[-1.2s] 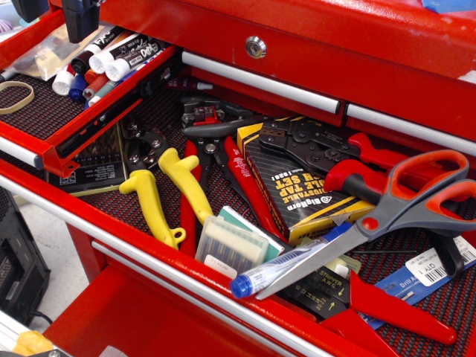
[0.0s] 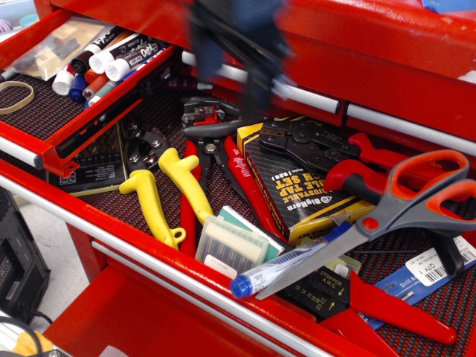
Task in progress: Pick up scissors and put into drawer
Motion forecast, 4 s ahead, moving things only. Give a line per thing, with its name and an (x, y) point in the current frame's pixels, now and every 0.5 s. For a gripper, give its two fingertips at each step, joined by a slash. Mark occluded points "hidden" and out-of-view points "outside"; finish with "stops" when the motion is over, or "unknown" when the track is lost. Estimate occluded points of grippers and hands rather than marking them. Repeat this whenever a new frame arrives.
gray and orange scissors: (394, 210) (394, 210) (394, 210) (395, 212) (395, 216) (393, 212) (344, 163) (227, 115) (150, 77)
black robot gripper: (207, 78)/(254, 119) (273, 127)/(327, 169) (339, 176)/(400, 219) (361, 209)/(425, 251) (354, 227)/(411, 261) (350, 229)/(384, 252) (303, 180)/(329, 208) (199, 124)/(220, 144) (120, 94)/(139, 114)

